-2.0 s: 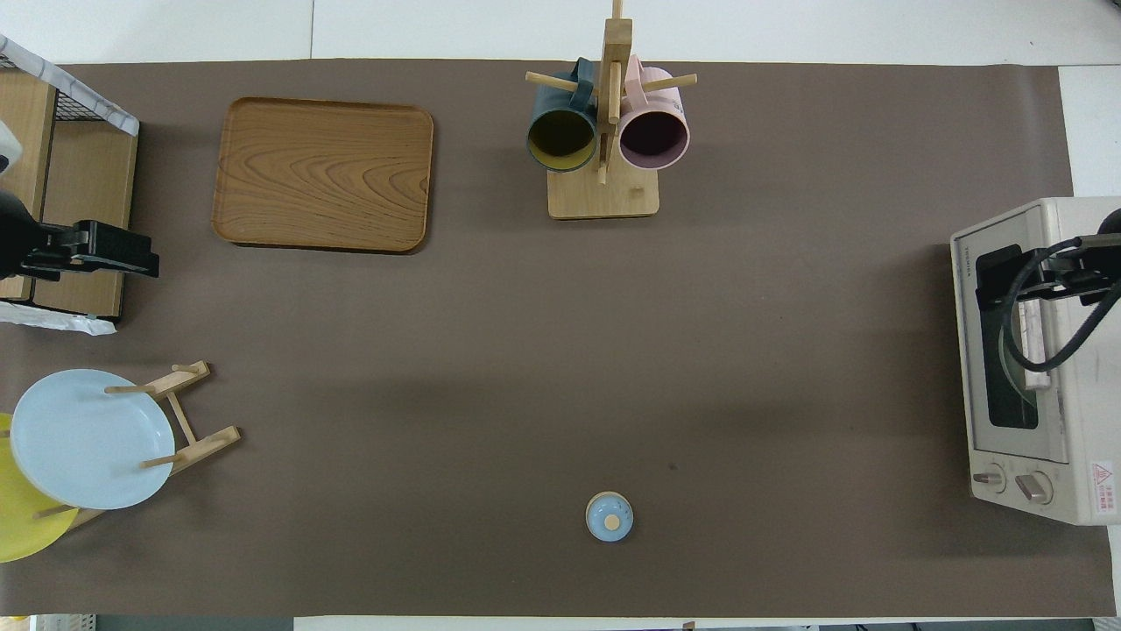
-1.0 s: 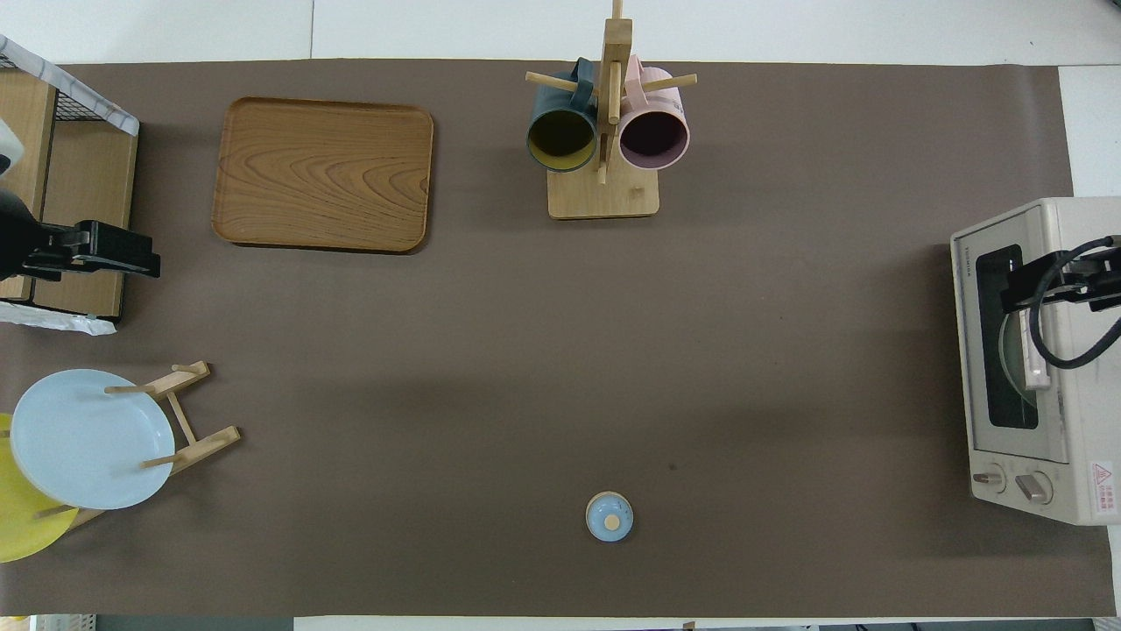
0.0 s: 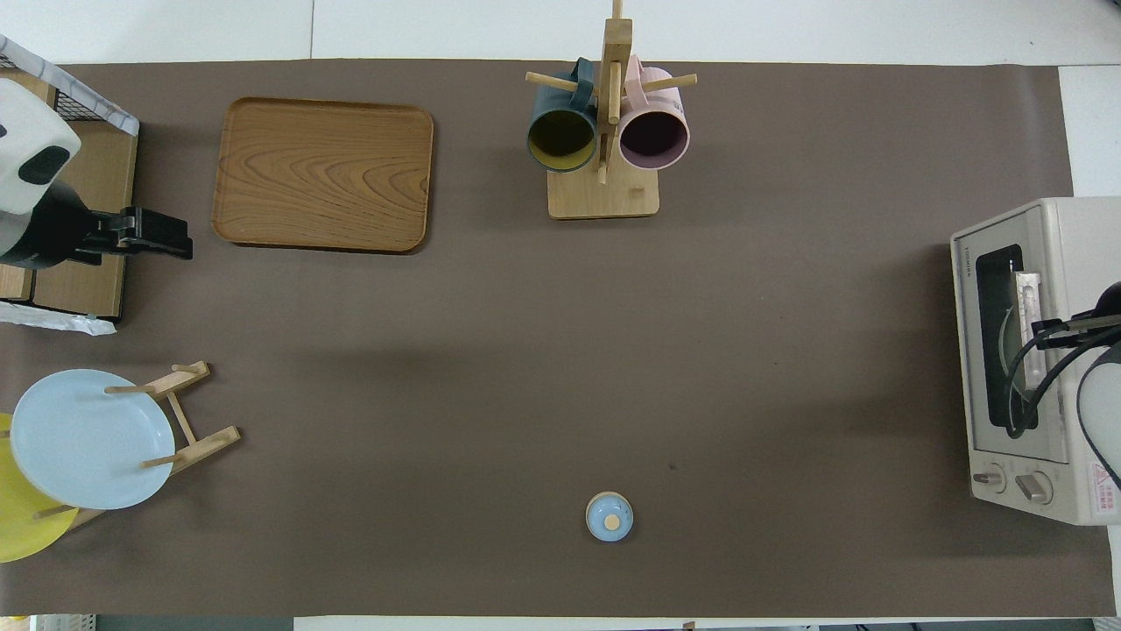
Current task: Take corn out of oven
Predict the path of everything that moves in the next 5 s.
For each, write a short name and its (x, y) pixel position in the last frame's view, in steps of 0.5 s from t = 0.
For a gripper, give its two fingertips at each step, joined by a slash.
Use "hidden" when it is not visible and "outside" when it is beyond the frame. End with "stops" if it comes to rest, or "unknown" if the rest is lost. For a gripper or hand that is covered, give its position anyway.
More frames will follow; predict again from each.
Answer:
toaster oven door: (1011, 333) (1011, 333) (1006, 333) (981, 336) (945, 339) (914, 342) stops
light green plate: hidden hidden hidden (1056, 344) hidden hidden hidden hidden hidden hidden (994, 343)
yellow corn cob: hidden hidden hidden (1042, 344) hidden hidden hidden hidden hidden hidden (981, 345)
robot's left gripper: (181, 245)/(95, 252) (234, 222)/(158, 228) (238, 217)/(164, 223) (238, 211)/(164, 218) (237, 207)/(163, 215) stops
robot's right gripper: (1054, 338)/(1053, 338) (1044, 342)/(1043, 342) (1037, 341)/(1036, 341) (992, 340)/(991, 340) (906, 336)/(906, 336) (848, 338)/(847, 338) (839, 336)/(838, 336) (860, 322)/(858, 322) (882, 329)/(877, 329) (919, 347)/(890, 347) (950, 359)/(913, 358)

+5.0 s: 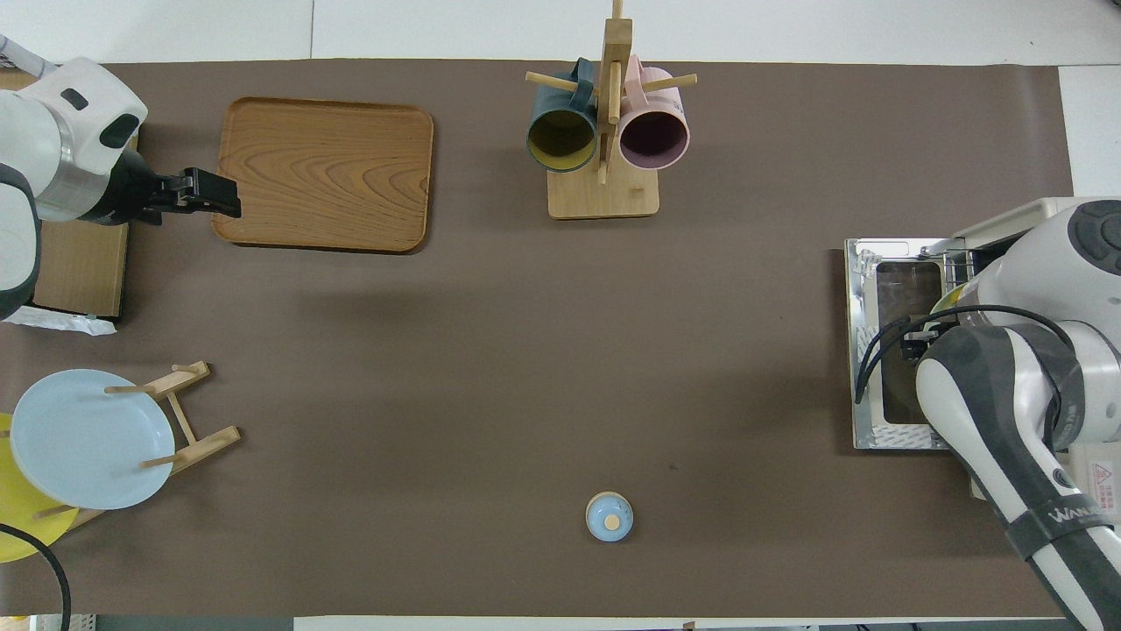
light green plate: (995, 344) (986, 342) hidden (853, 335) (675, 358) (581, 360) (562, 368) stops
yellow corn cob: (981, 345) (979, 344) hidden (869, 333) (689, 360) (594, 364) (567, 370) stops
robot's left gripper: (230, 205)/(156, 213) (227, 202)/(152, 211) (230, 202)/(156, 211) (230, 202)/(155, 210) (228, 201)/(153, 209) (215, 197)/(140, 207) (212, 196)/(137, 206) (214, 195)/(139, 206) (261, 199)/(186, 204) (438, 254)/(365, 248) (522, 296)/(452, 285)
robot's right gripper: (951, 359)/(914, 358) (931, 370)/(915, 370) (900, 362)/(898, 363) (785, 352)/(782, 352) (581, 374)/(579, 374) (517, 371)/(515, 371) (506, 372)/(489, 373) (520, 347)/(455, 347) (665, 301)/(584, 300) (846, 293)/(755, 288) (1006, 328)/(907, 320)

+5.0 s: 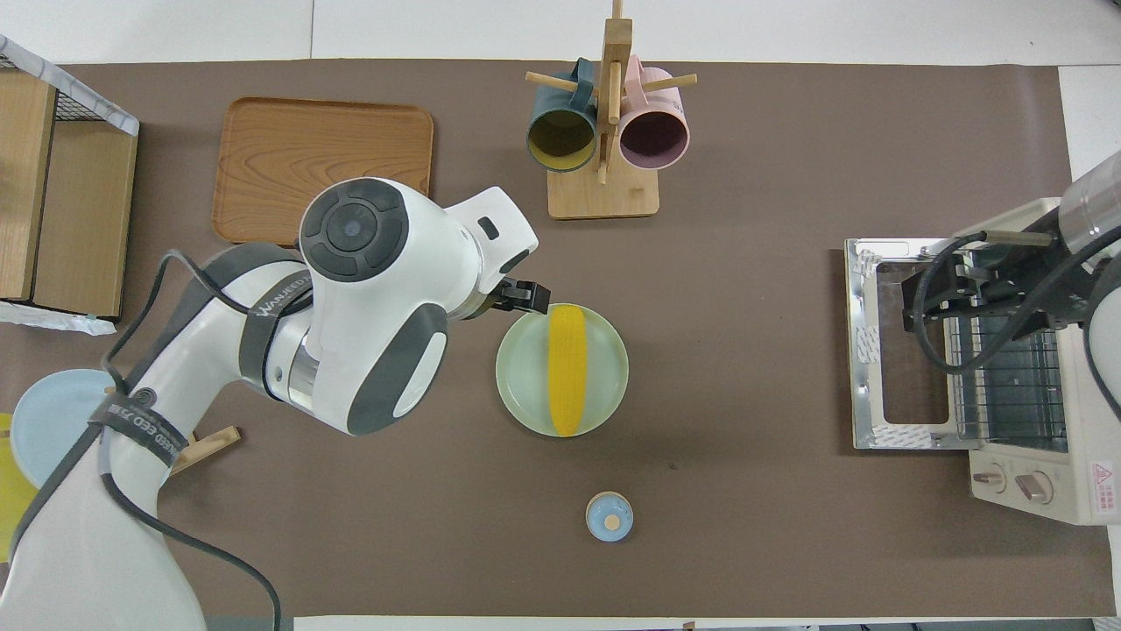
toaster oven door: (907, 344) (907, 344) (907, 344) (907, 344) (907, 344) (907, 344) (915, 343) (936, 340) (971, 336) (995, 335) (1004, 334)
yellow corn cob: (567, 370) (567, 370) (567, 370) (567, 370) (555, 363) (488, 311) (361, 225) (315, 169) (320, 164) stops
robot's left gripper: (526, 298)/(457, 287) (585, 338)/(523, 321) (595, 341)/(535, 326) (595, 353)/(537, 341) (584, 349)/(549, 342) (513, 283)/(473, 281) (355, 186)/(316, 189) (323, 141)/(289, 147) (334, 143)/(301, 147) (340, 138)/(284, 142) (294, 112)/(228, 118)
robot's right gripper: (1011, 328)/(912, 320) (998, 317)/(901, 310) (868, 372)/(828, 372) (810, 377)/(809, 377) (820, 394)/(820, 394) (830, 406)/(829, 406) (845, 407)/(844, 407) (897, 397)/(896, 397) (972, 400)/(971, 400) (1022, 410)/(1021, 410) (1036, 422)/(1035, 422)

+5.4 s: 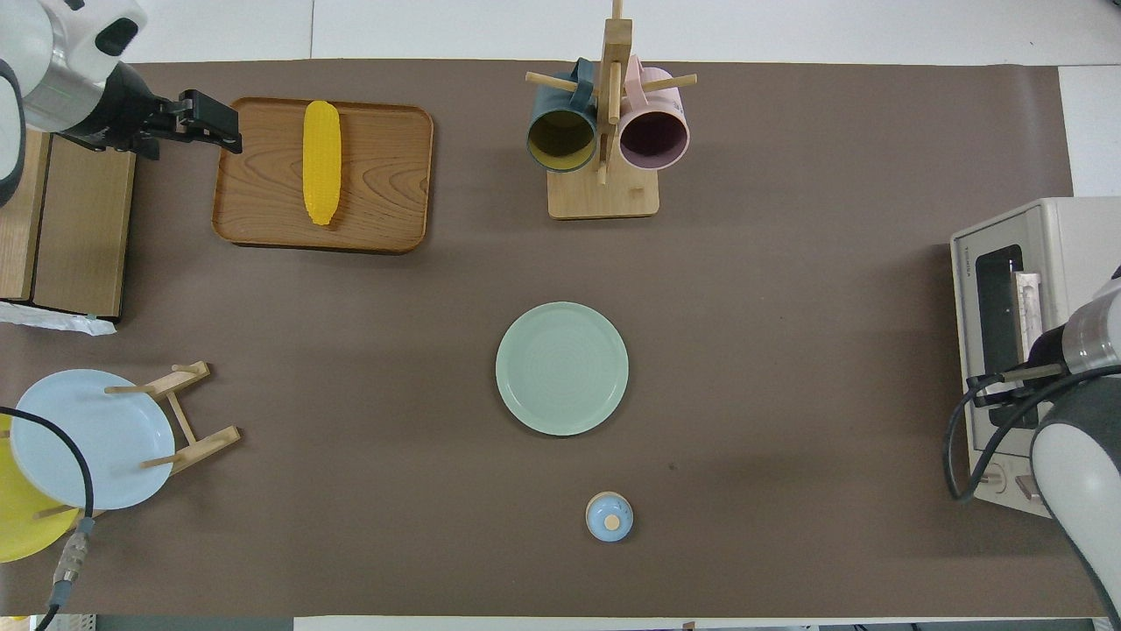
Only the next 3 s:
robot's left gripper: (232, 140)/(154, 147) (160, 203)/(71, 212) (162, 291)/(73, 299) (151, 277)/(62, 287) (160, 275)/(73, 282) (161, 271)/(74, 278) (162, 267)/(75, 272)
robot's right gripper: (997, 398)/(991, 399) (1037, 340)/(962, 346) (1033, 326)/(939, 329) (1035, 324)/(941, 324) (1044, 323)/(949, 322) (1095, 308)/(997, 306) (1114, 303)/(1013, 301)

